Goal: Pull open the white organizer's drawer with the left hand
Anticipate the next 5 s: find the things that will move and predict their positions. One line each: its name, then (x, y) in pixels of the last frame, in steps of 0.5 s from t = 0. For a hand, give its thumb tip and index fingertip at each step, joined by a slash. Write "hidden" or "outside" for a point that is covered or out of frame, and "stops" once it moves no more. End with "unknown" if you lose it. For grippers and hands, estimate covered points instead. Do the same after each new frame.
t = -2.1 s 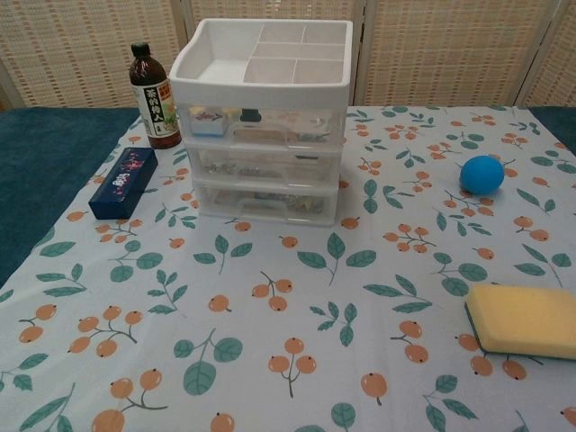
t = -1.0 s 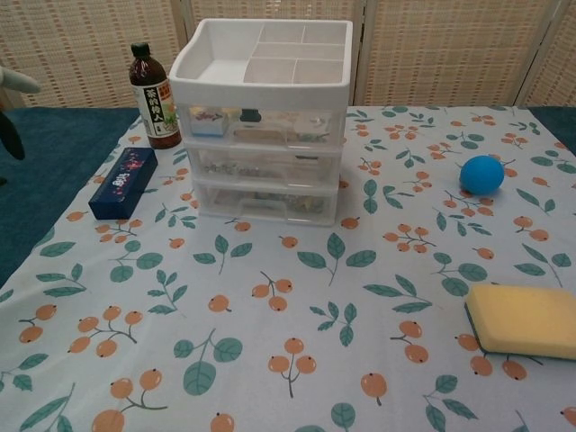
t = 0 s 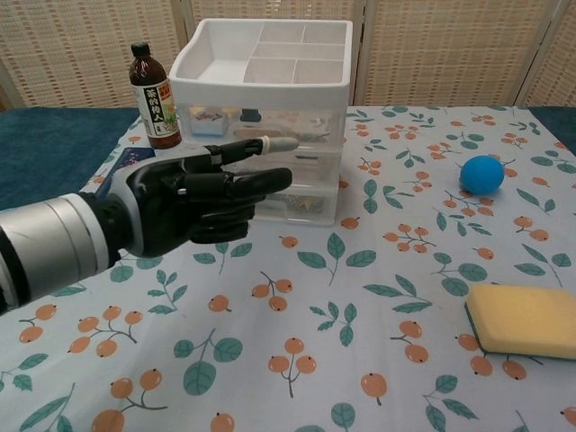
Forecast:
clear plastic drawer: (263, 117) (263, 117) (263, 117) (265, 115) (268, 115) (269, 116) (270, 117) (270, 120) (269, 126) (265, 131) (265, 132)
small black knob: (251, 112) (251, 112) (251, 112) (252, 110) (255, 110) (256, 111) (256, 111) (256, 114) (255, 119) (249, 124) (249, 126)
mahjong tile: (209, 122) (209, 122) (209, 122) (211, 121) (215, 122) (216, 123) (217, 123) (216, 127) (212, 134) (206, 139) (206, 141)
wooden stick: (265, 135) (265, 135) (265, 135) (268, 133) (272, 133) (274, 134) (275, 134) (275, 138) (274, 144) (269, 150) (269, 152)
left robot hand: (288, 177)/(296, 144) (289, 159)/(282, 152) (271, 136)/(263, 143) (270, 123)/(264, 135) (277, 124)/(271, 134) (280, 126)/(273, 135) (281, 125)/(275, 135) (281, 130)/(276, 137) (276, 139)/(284, 142) (266, 145)/(276, 149) (259, 170)/(253, 177)

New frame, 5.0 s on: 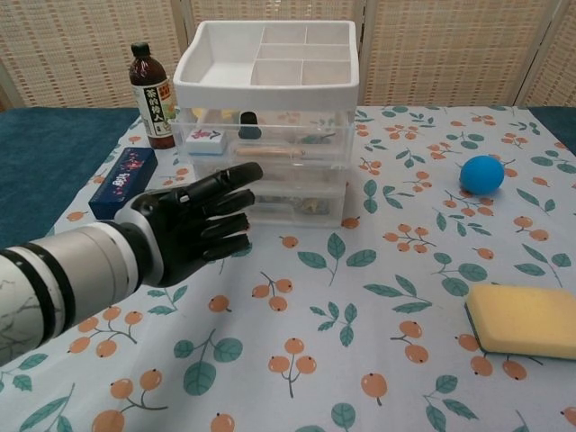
clear plastic drawer: (265, 132) (265, 132) (265, 132) (265, 132) (264, 137) (263, 148) (262, 162) (259, 166) stops
small black knob: (249, 126) (249, 126) (249, 126) (249, 126) (249, 129) (247, 140) (244, 156) (242, 162) stops
mahjong tile: (206, 141) (206, 141) (206, 141) (206, 141) (204, 145) (200, 157) (196, 175) (193, 183) stops
wooden stick: (269, 152) (269, 152) (269, 152) (269, 152) (269, 156) (268, 170) (267, 189) (265, 195) stops
left robot hand: (259, 170)/(253, 177) (229, 136)/(243, 108) (207, 157)/(230, 104) (200, 163)/(223, 113) (201, 170)/(222, 134) (200, 184)/(221, 158) (196, 199)/(218, 178) (191, 208)/(223, 173) (168, 170)/(209, 129) (187, 111)/(224, 75) (235, 121)/(274, 91)

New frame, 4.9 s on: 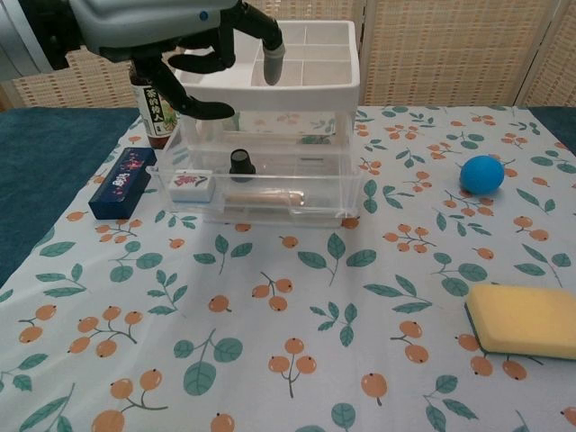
small black knob: (241, 166) (241, 166) (241, 166) (243, 165) (249, 165) (255, 160) (256, 160) (257, 160) (259, 159) (262, 158) (256, 145)
left robot hand: (232, 112)/(272, 82) (244, 154)/(282, 129) (227, 158)/(266, 133) (224, 163)/(265, 136) (245, 168)/(281, 141) (251, 168)/(278, 144) (254, 169)/(276, 149) (253, 169)/(273, 149) (254, 168)/(271, 150) (258, 165)/(270, 150) (251, 153)/(264, 137)

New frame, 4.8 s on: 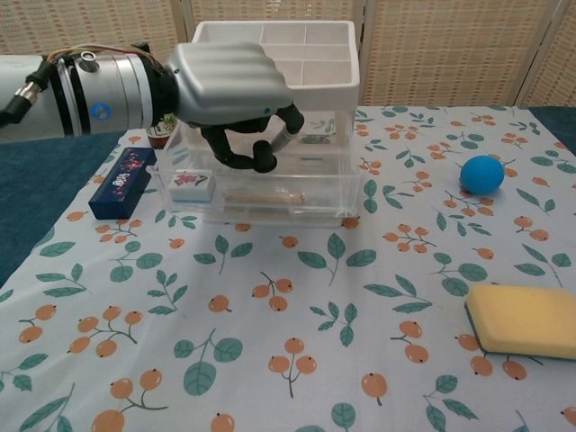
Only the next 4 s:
small black knob: (264, 157) (244, 129) (161, 120) (115, 187) (105, 240) (110, 266) (113, 274) stops
left robot hand: (259, 164)/(271, 149) (239, 137)/(253, 119) (154, 129)/(169, 110) (107, 196)/(123, 178) (98, 249)/(112, 232) (99, 263)/(124, 241) (62, 229)/(92, 193) (24, 193)/(53, 147) outside

